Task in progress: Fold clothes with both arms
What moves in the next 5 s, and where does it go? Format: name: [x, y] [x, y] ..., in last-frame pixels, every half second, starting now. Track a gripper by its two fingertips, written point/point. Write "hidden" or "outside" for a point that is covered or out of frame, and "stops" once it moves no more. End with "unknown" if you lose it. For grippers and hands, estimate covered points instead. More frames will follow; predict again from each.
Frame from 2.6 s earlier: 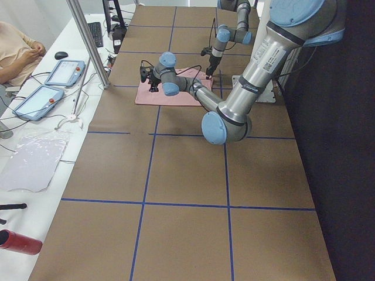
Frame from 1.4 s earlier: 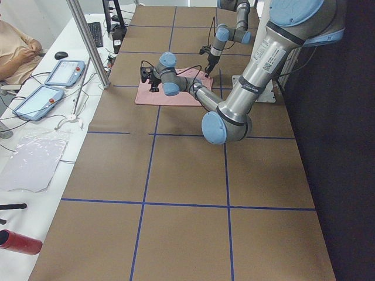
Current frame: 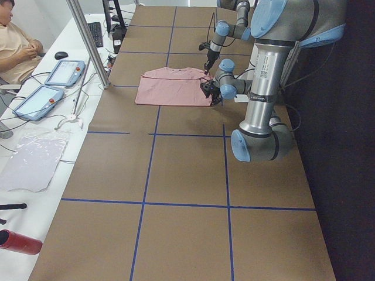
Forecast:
pink shirt: [174, 87] [174, 87] [174, 86] [174, 85] [173, 87] [171, 89] [168, 92] [166, 91] [165, 88] [163, 86] [163, 85]
robot's left gripper: [211, 105]/[207, 98] [213, 106]/[209, 100] [212, 105]/[210, 103] [212, 95]/[212, 95] [208, 80]/[208, 80] [181, 84]/[181, 84] [164, 90]/[164, 90] [137, 104]/[136, 98] [135, 113]/[136, 100] [128, 138]/[134, 124] [131, 154]/[139, 137]
robot's right gripper: [206, 75]/[206, 75] [206, 75]/[206, 75] [206, 75]/[206, 74] [206, 72]/[206, 72] [201, 63]/[201, 63] [175, 66]/[175, 66] [163, 70]/[164, 70] [146, 69]/[148, 68] [139, 54]/[144, 50] [145, 31]/[147, 26] [160, 10]/[160, 6]

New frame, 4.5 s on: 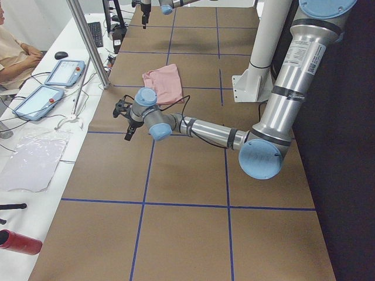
robot's left gripper: [127, 139]/[134, 125] [132, 155]/[140, 137] [146, 166]/[153, 148] [153, 176]/[160, 157] [157, 176]/[163, 157] [157, 181]/[164, 161] [151, 194]/[159, 173] [156, 203]/[164, 182] [159, 201]/[168, 181] [163, 200]/[171, 180] [168, 196]/[174, 176]
robot's right gripper: [145, 30]/[148, 24] [161, 10]/[161, 5] [170, 8]/[170, 4] [171, 10]/[171, 6] [172, 10]/[172, 6] [176, 6]/[176, 2] stops

